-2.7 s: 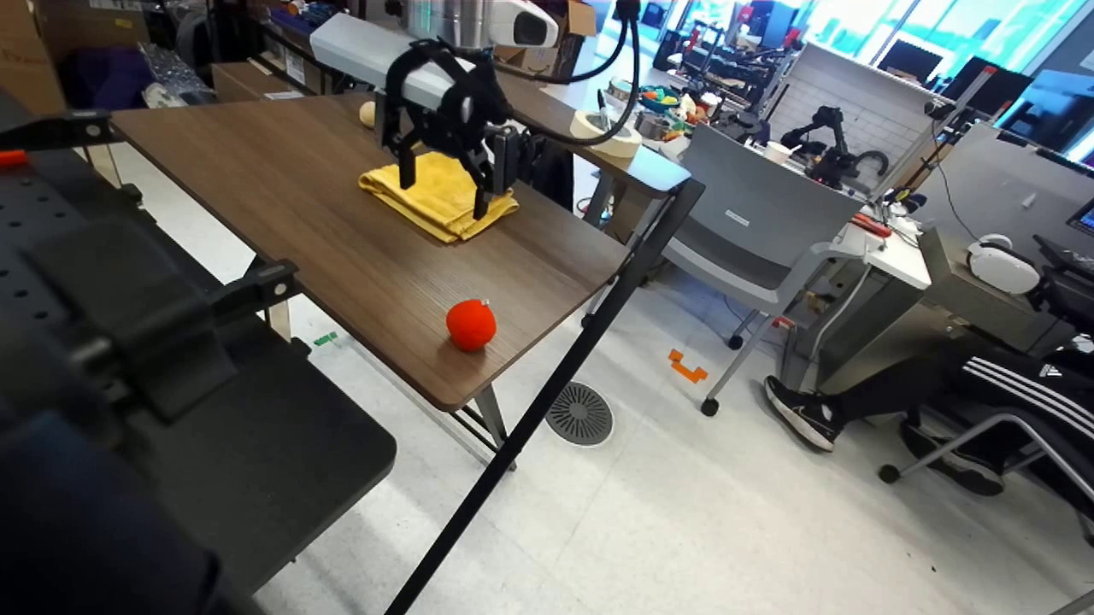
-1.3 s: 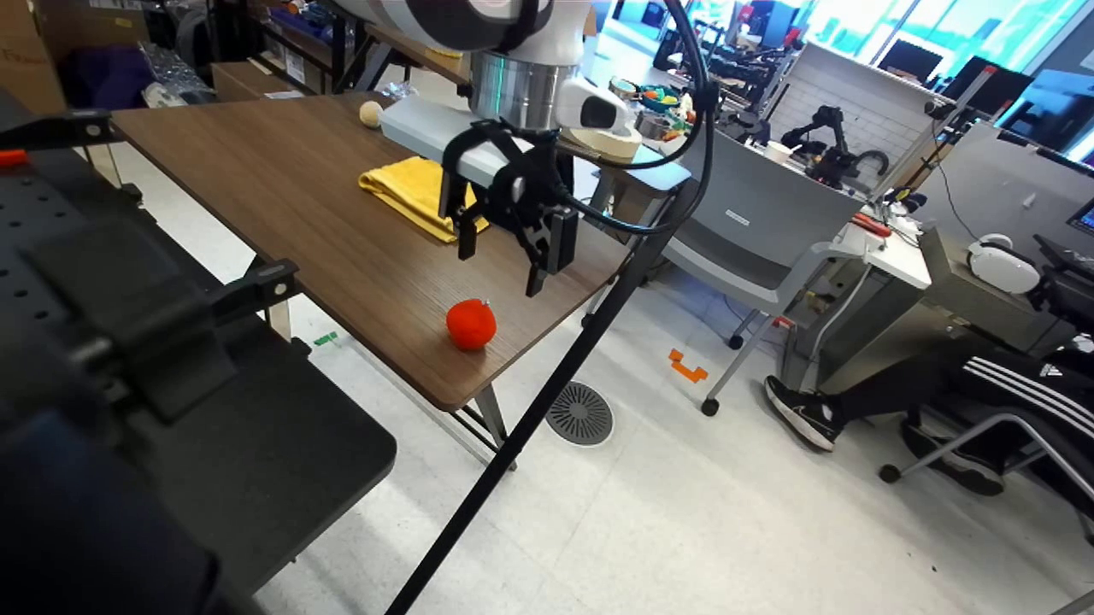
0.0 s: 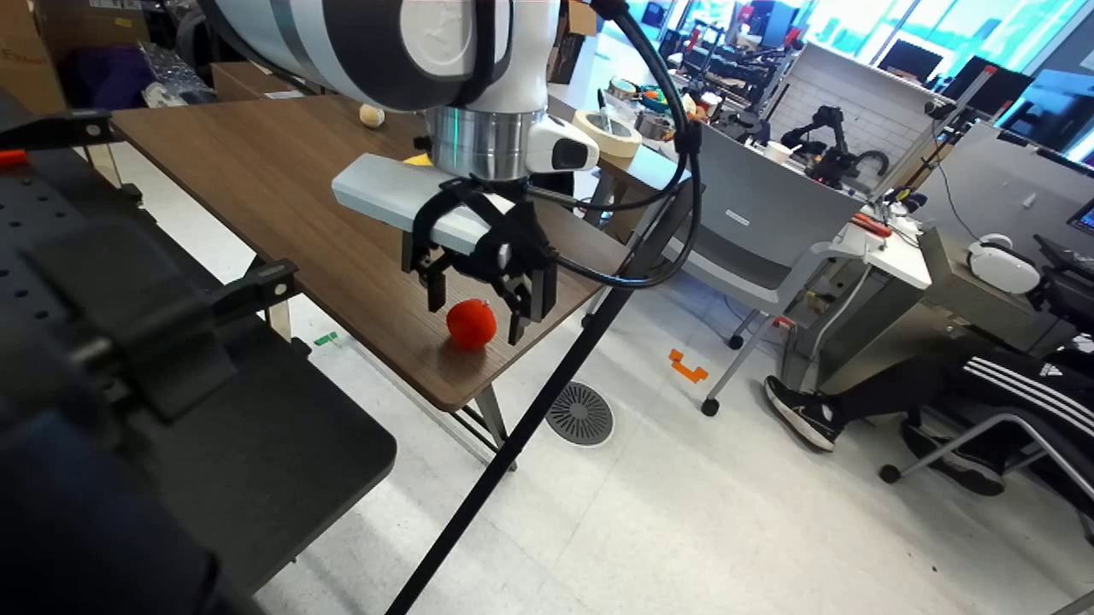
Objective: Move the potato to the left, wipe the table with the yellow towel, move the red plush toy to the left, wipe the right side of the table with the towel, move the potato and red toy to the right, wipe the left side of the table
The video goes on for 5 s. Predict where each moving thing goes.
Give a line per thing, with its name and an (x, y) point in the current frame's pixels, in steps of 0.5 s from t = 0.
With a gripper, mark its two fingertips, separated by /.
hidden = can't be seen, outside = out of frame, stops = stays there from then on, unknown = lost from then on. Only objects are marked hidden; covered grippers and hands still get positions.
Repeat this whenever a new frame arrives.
red plush toy: (470, 325) (470, 325) (470, 325) (463, 322) (430, 248) (336, 96) (282, 108) (280, 124) stops
gripper: (514, 334)/(442, 306) (524, 299)/(455, 275) (511, 324)/(440, 298) (490, 337)/(442, 318) (456, 289)/(432, 279) (346, 104)/(326, 93) (293, 128)/(274, 116) (296, 141)/(267, 126) (326, 121)/(265, 93) (459, 90)/(407, 66) (500, 167)/(458, 144)

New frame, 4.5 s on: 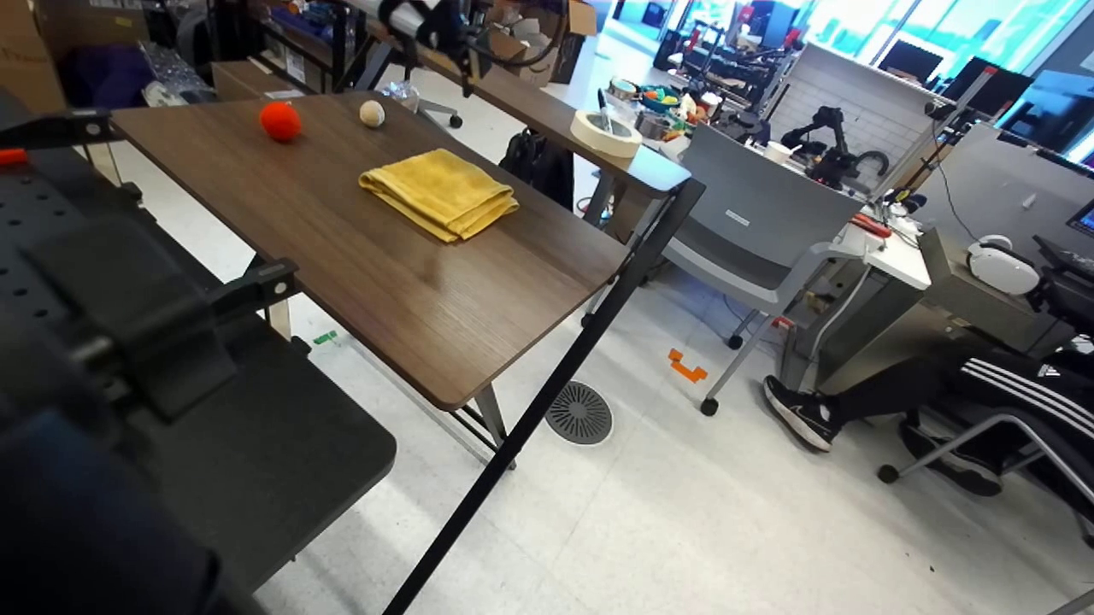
folded yellow towel: (438, 193) (438, 193) (436, 193) (505, 246) (537, 277) (442, 252) (427, 259) (451, 280) (475, 301) (480, 286) (482, 266)
gripper: (469, 93)/(417, 69) (496, 172)/(454, 148) (464, 192)/(424, 167) (525, 241)/(488, 212) (576, 290)/(539, 255) (486, 259)/(441, 230) (439, 281)/(379, 257) (550, 324)/(488, 305) (539, 309)/(479, 292) (412, 241)/(350, 227) (443, 230)/(385, 211)

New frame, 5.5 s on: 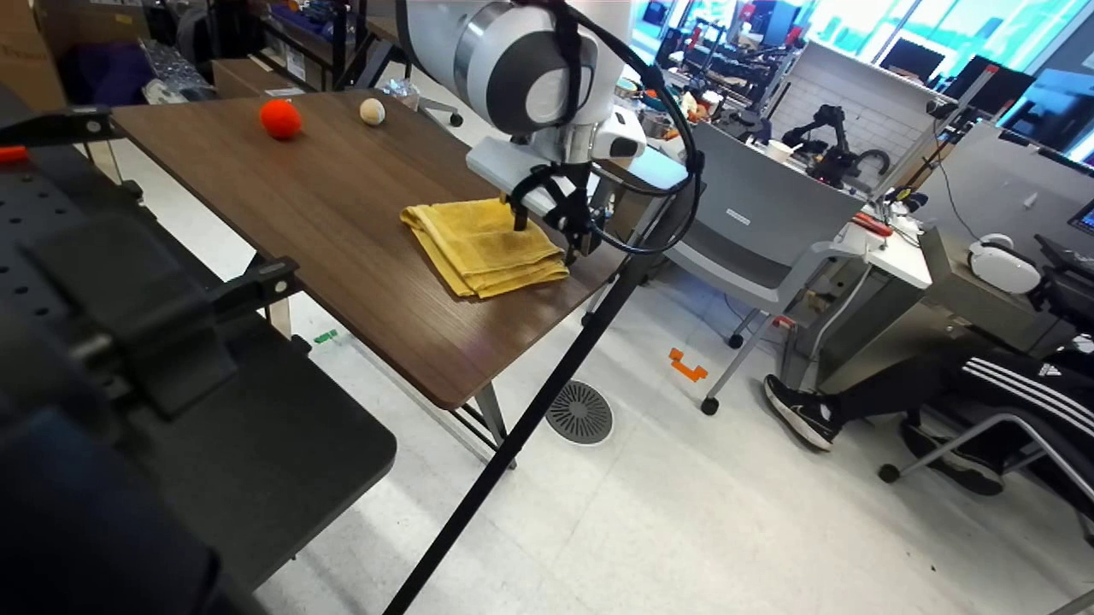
folded yellow towel: (484, 244) (482, 235) (480, 227) (480, 227) (479, 229) (509, 233) (533, 233) (478, 196) (443, 172) (514, 231) (505, 244)
gripper: (567, 261)/(521, 233) (558, 225)/(513, 201) (540, 192)/(489, 176) (508, 205)/(456, 186) (495, 249)/(446, 225) (515, 257)/(470, 230) (548, 264)/(507, 235) (490, 231)/(447, 207) (455, 201)/(409, 184) (543, 278)/(495, 258) (537, 275)/(480, 264)

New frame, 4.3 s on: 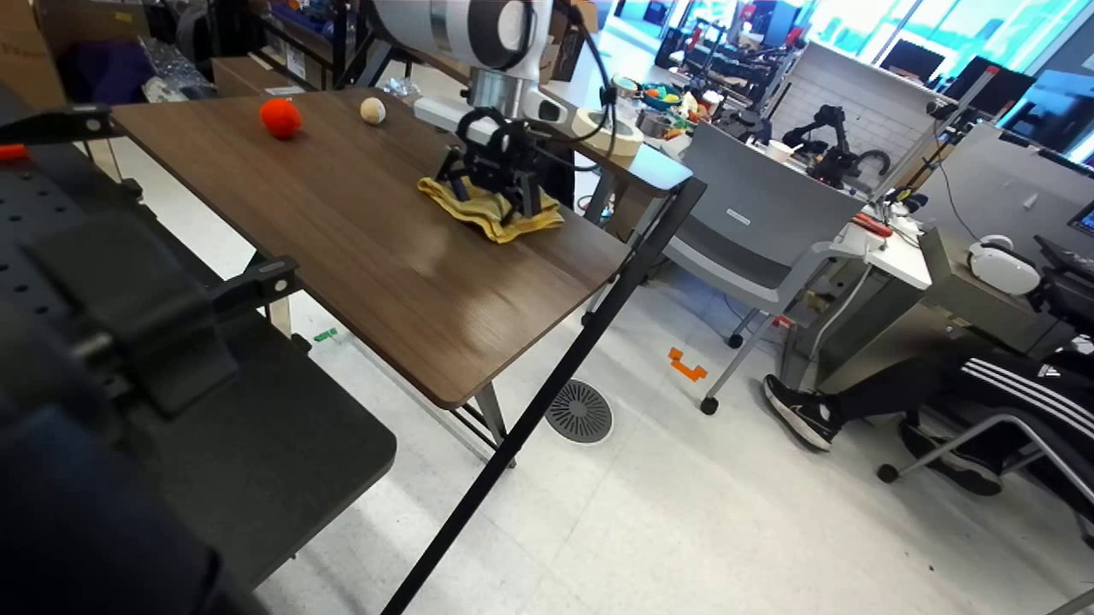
folded yellow towel: (491, 203) (533, 256) (473, 231) (359, 209) (305, 205) (429, 254) (480, 276) (416, 224) (413, 181) (430, 173) (431, 173)
gripper: (503, 236)/(457, 219) (553, 287)/(500, 270) (507, 257)/(448, 255) (409, 220)/(344, 229) (342, 224)/(269, 221) (467, 288)/(406, 274) (511, 321)/(455, 302) (451, 260)/(393, 252) (427, 187)/(380, 175) (550, 234)/(508, 214) (536, 258)/(489, 237)

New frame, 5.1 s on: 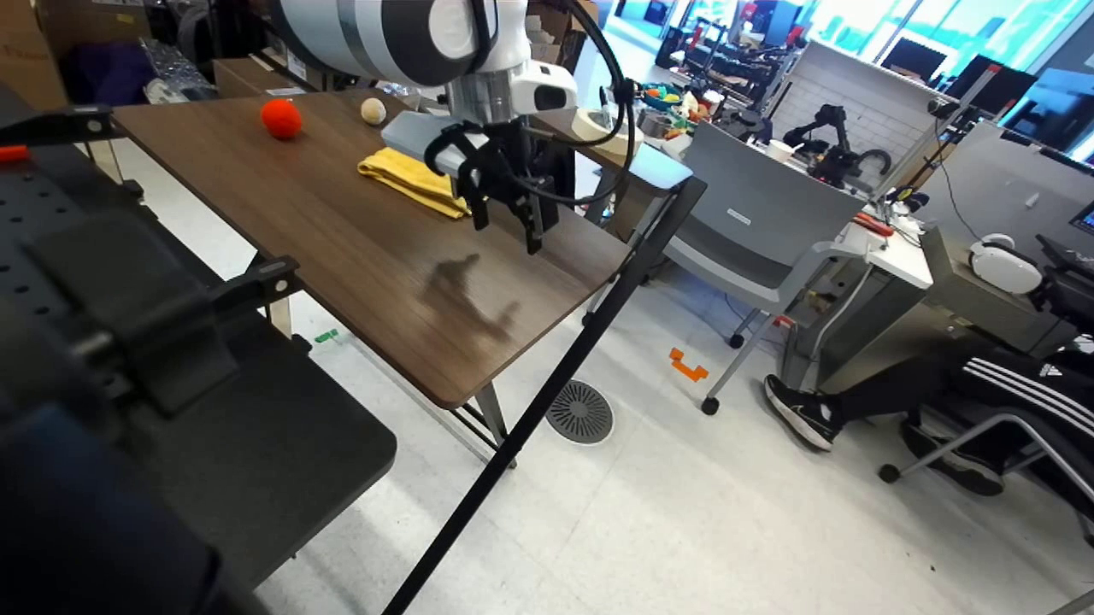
gripper: (533, 249)/(484, 228) (522, 146)/(461, 128) (484, 93)/(416, 72) (434, 86)/(378, 55) (422, 102)/(376, 77) (404, 104)/(358, 81) (388, 118)/(341, 89) (375, 124)/(330, 97) (377, 117)/(333, 95) (395, 114)/(353, 93) (389, 124)/(366, 112)

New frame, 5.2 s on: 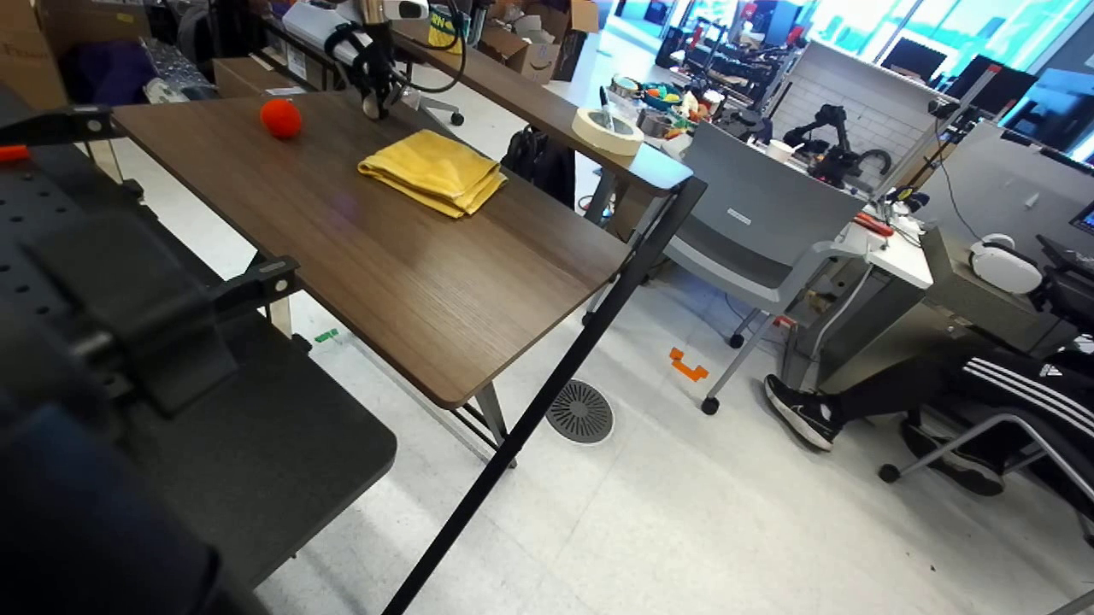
beige potato: (373, 104) (411, 107) (465, 150) (521, 212) (509, 250) (501, 244) stops
gripper: (384, 119)/(370, 112) (405, 108)/(397, 104) (488, 167)/(482, 163) (522, 227)/(519, 221) (507, 271)/(505, 260) (491, 249)/(483, 222) (429, 140)/(405, 114) (364, 92)/(328, 68) (307, 104)/(264, 76) (308, 121)/(264, 94) (292, 140)/(264, 123)

